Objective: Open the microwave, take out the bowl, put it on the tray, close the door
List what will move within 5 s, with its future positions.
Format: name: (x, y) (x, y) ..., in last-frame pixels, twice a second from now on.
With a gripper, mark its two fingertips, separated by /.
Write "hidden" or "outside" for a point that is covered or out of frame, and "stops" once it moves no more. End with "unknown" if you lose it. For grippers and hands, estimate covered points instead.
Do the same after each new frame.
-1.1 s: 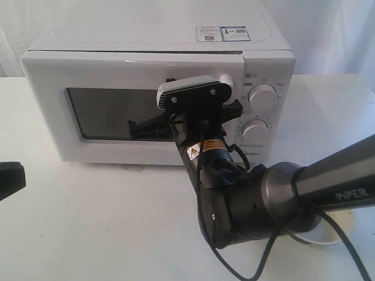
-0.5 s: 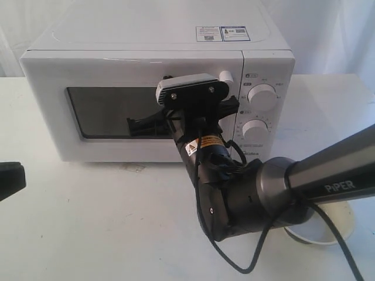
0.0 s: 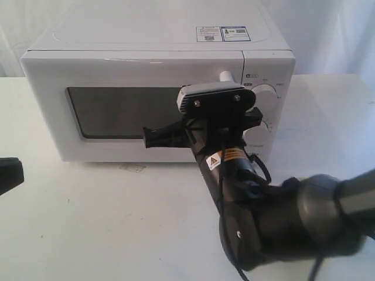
robot's right gripper: (186, 92)/(186, 92) (203, 101)/(203, 101) (203, 102)/(203, 102) (203, 102)/(203, 102) (203, 101)/(203, 101) (203, 101)/(203, 101) (203, 101)/(203, 101) (203, 101)/(203, 101) (203, 103)/(203, 103) (231, 94)/(231, 94) (374, 137)/(374, 137)

